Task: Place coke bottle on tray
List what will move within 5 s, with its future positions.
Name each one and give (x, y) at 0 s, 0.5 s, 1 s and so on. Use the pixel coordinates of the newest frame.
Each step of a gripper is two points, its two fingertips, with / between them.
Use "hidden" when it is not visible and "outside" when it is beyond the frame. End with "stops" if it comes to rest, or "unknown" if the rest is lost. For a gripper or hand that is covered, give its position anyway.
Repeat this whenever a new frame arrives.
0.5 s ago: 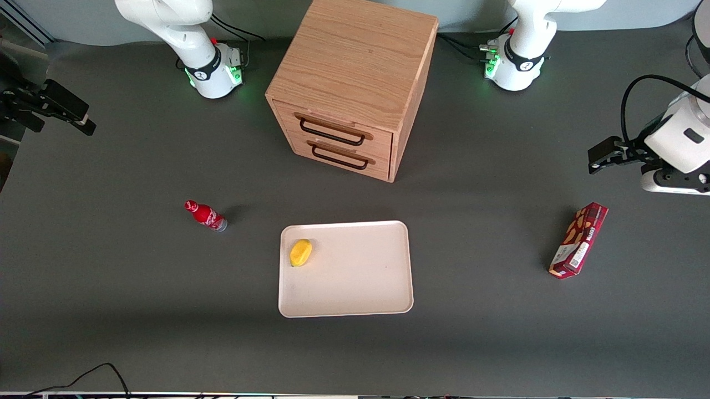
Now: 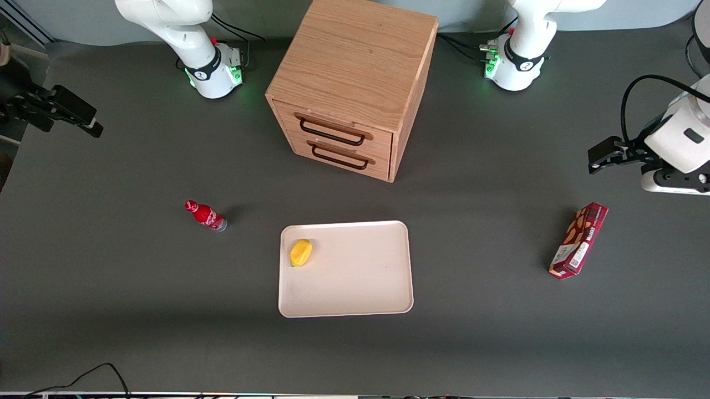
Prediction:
red coke bottle: (206, 216) (206, 216) (206, 216) (207, 217) (206, 221) (205, 226) (236, 250) (277, 280) (293, 292) (296, 296) (300, 297)
gripper: (54, 129)/(99, 134) (121, 189)/(159, 194) (170, 210)/(201, 215) (183, 207)/(209, 212) (193, 210)/(203, 212) (165, 211)/(177, 211) (223, 229)/(236, 230) (263, 278)/(274, 280) (275, 283)/(285, 285) (266, 291)/(286, 296) (203, 240)/(242, 245)

